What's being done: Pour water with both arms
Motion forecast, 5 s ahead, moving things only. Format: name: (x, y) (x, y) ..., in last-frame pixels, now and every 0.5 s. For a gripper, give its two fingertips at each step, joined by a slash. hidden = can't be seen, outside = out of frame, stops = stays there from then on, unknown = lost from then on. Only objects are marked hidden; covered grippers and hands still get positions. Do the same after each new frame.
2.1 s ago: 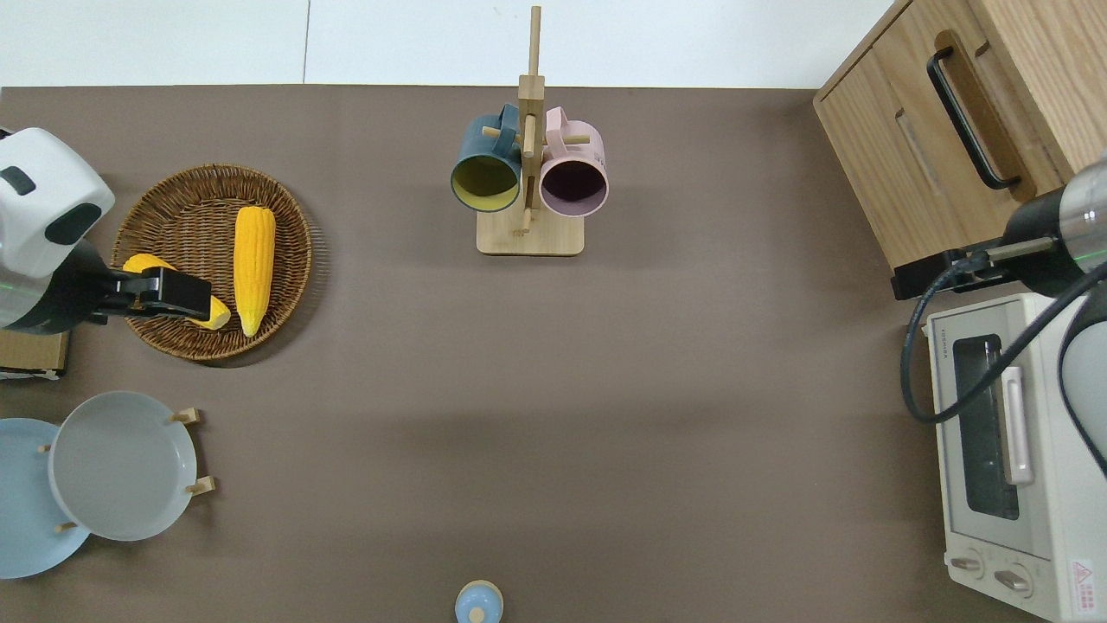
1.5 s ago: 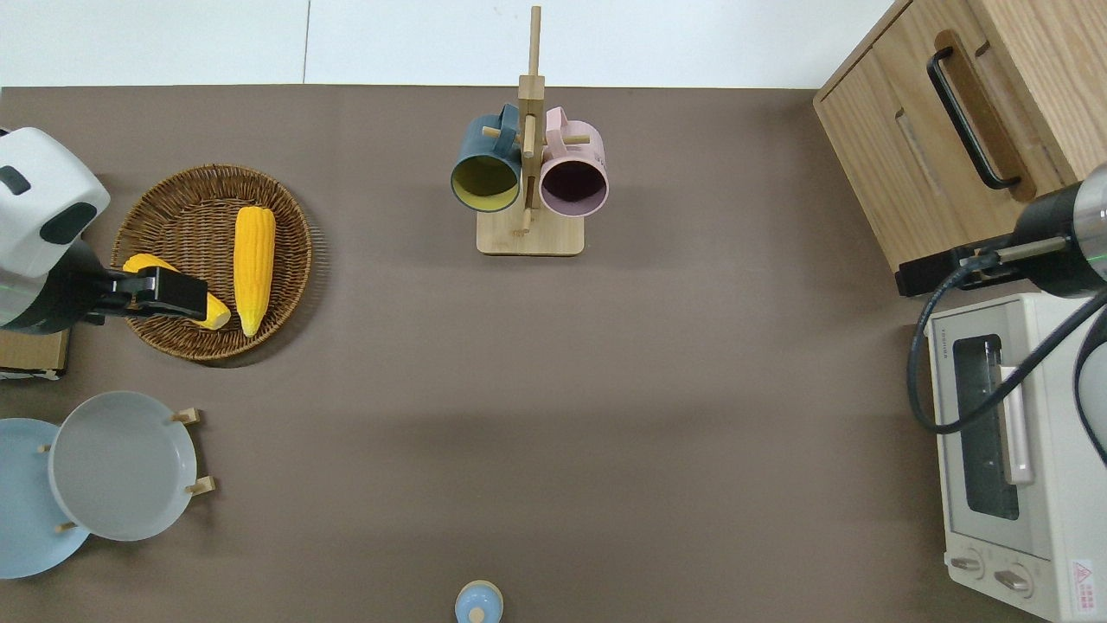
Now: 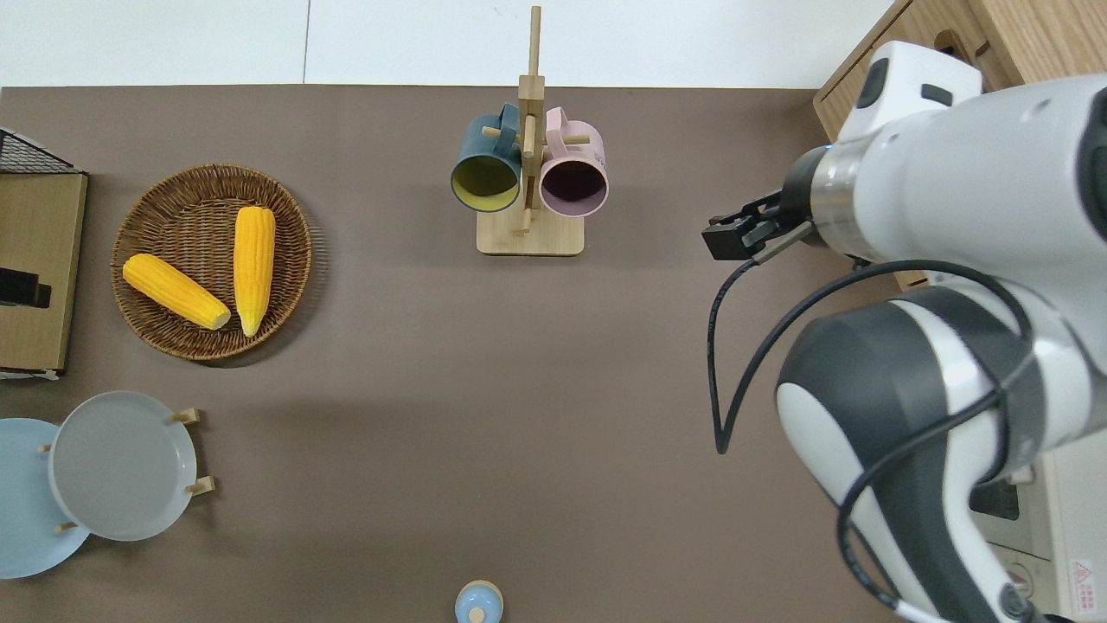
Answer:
right gripper: (706, 230)/(716, 256) (640, 224)/(656, 247) (607, 222)/(626, 242) (592, 227)/(612, 245) (583, 222)/(606, 237) (579, 213)/(603, 224) (574, 204)/(601, 213) (569, 199)/(600, 206) (564, 195)/(598, 201) stops

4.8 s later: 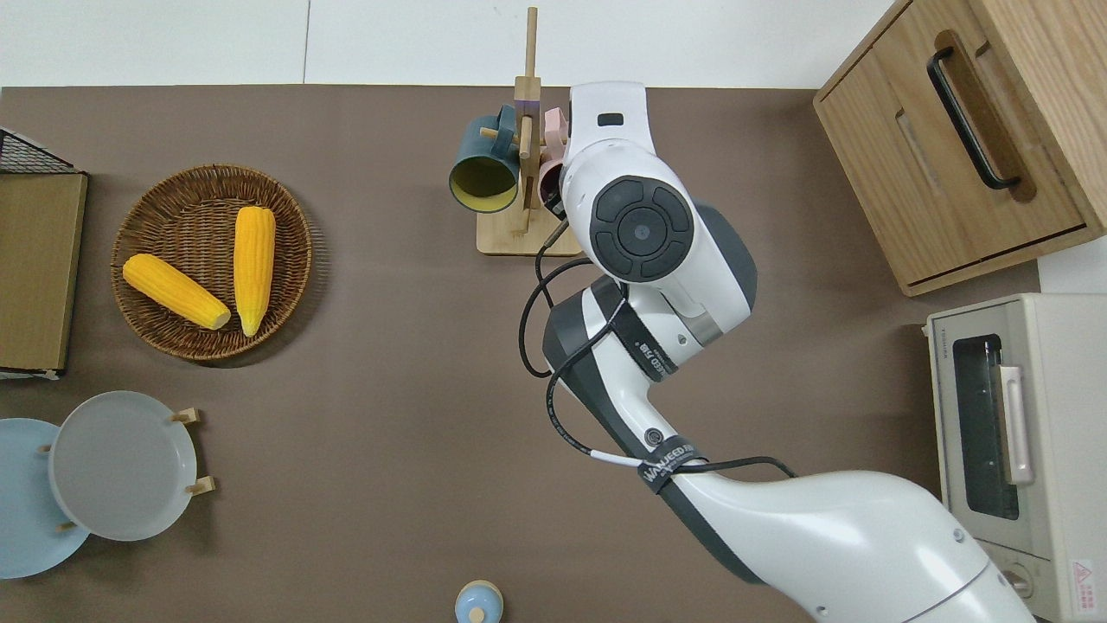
pink mug: (569, 171) (571, 173) (574, 171) (574, 171) (574, 171) (574, 173) (573, 174) (577, 175) (584, 178) (596, 177) (621, 175)
right gripper: (560, 189)/(598, 192) (568, 191)/(600, 194) (571, 192)/(600, 196) (571, 192)/(600, 196) (571, 192)/(600, 196) (570, 194)/(599, 197) (570, 195)/(599, 198) (574, 195)/(603, 199) (581, 198)/(610, 202) (591, 198)/(620, 201) (615, 196)/(645, 201)

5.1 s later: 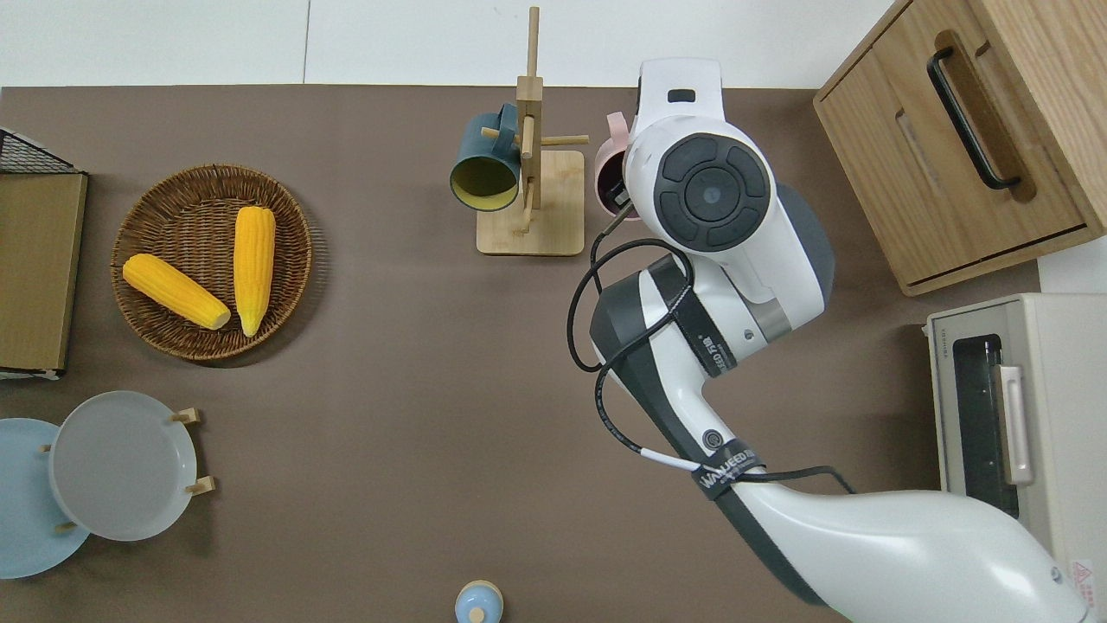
pink mug: (628, 175) (677, 193) (725, 211) (710, 239) (662, 273) (592, 301) (498, 333) (445, 348) (419, 352) (399, 355) (382, 357)
white and silver bottle: hidden hidden hidden hidden hidden hidden (21, 367) (61, 376) (128, 391) (148, 396) (152, 398)
left gripper: outside outside outside outside outside outside (62, 369)/(35, 341) (106, 383)/(78, 353) (178, 406)/(150, 372) (199, 413)/(172, 378) (203, 414)/(176, 379)
right gripper: (623, 196)/(652, 201) (674, 209)/(701, 220) (725, 223)/(749, 240) (709, 244)/(732, 266) (659, 265)/(679, 292) (585, 287)/(602, 305) (485, 323)/(500, 317) (429, 340)/(444, 324) (403, 343)/(420, 326) (385, 348)/(403, 331) (370, 354)/(390, 336)

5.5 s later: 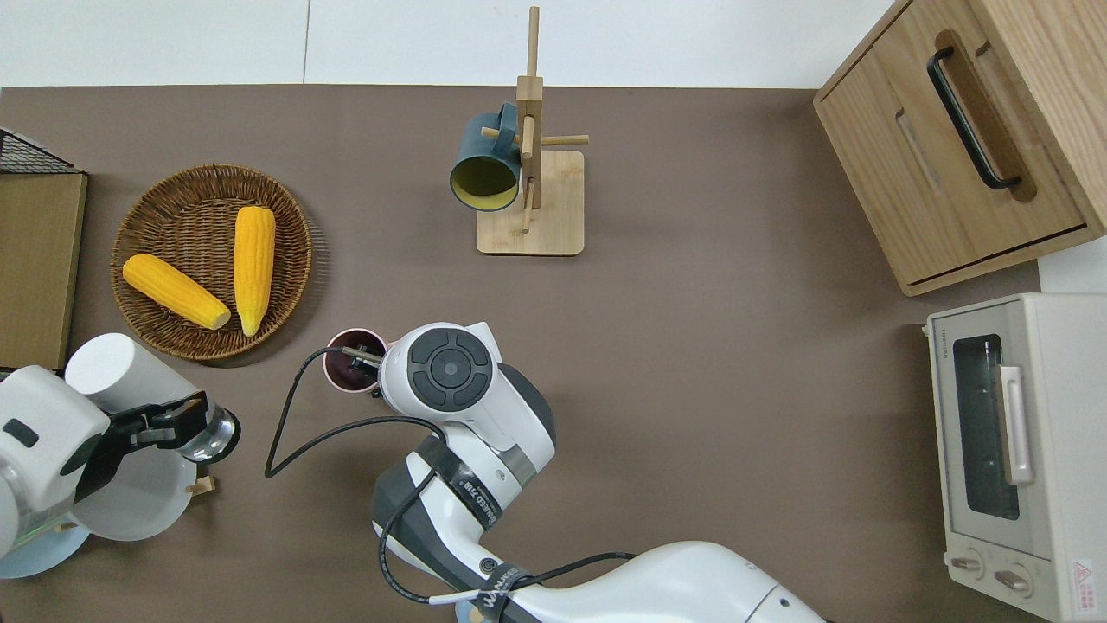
white and silver bottle: (156, 400) (159, 401) (181, 408) (217, 417) (257, 426) (298, 434) (322, 439) stops
left gripper: (206, 415)/(180, 381) (209, 416)/(183, 382) (229, 424)/(205, 390) (263, 438)/(238, 404) (301, 449)/(269, 416) (338, 461)/(300, 429) (360, 464)/(316, 436) (362, 457)/(311, 435) (364, 449)/(307, 433) (365, 439)/(303, 429) (367, 439)/(303, 428)
right gripper: (355, 360)/(375, 341) (354, 356)/(376, 335) (371, 345)/(387, 323) (444, 327)/(448, 308) (617, 300)/(621, 298) (789, 272)/(794, 288) (894, 260)/(899, 286) (896, 269)/(901, 296) (896, 276)/(901, 303) stops

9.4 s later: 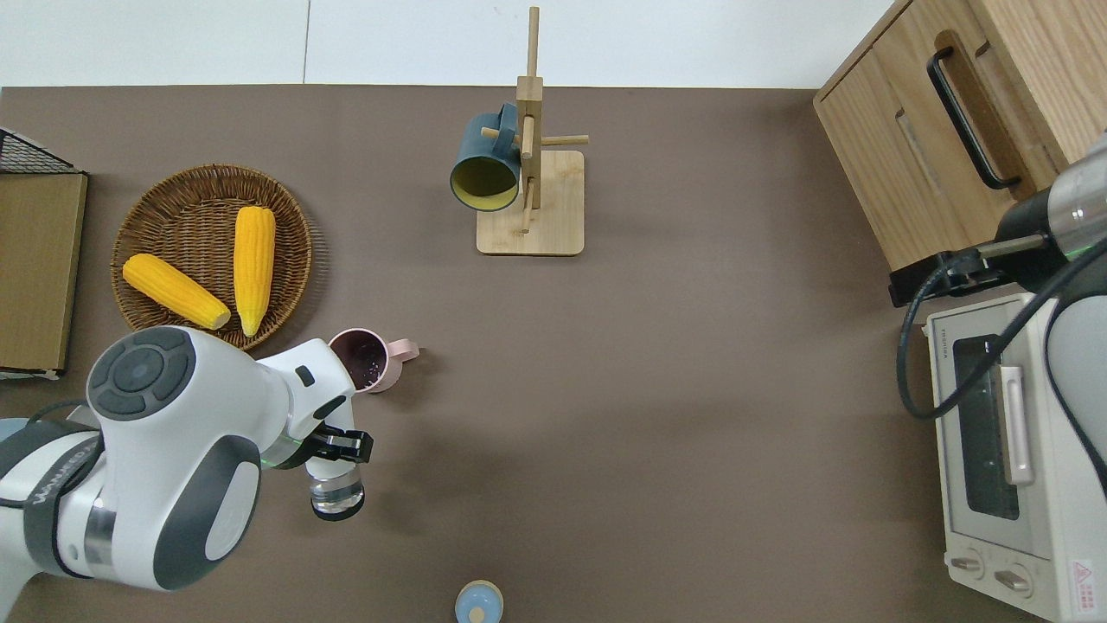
white and silver bottle: (327, 438) (312, 448) (280, 431) (243, 379) (149, 323) (57, 277) hidden hidden hidden hidden hidden
left gripper: (370, 450)/(310, 436) (357, 460)/(302, 443) (325, 438)/(277, 421) (286, 389)/(246, 370) (204, 336)/(171, 309) (106, 278)/(78, 254) outside outside outside outside outside

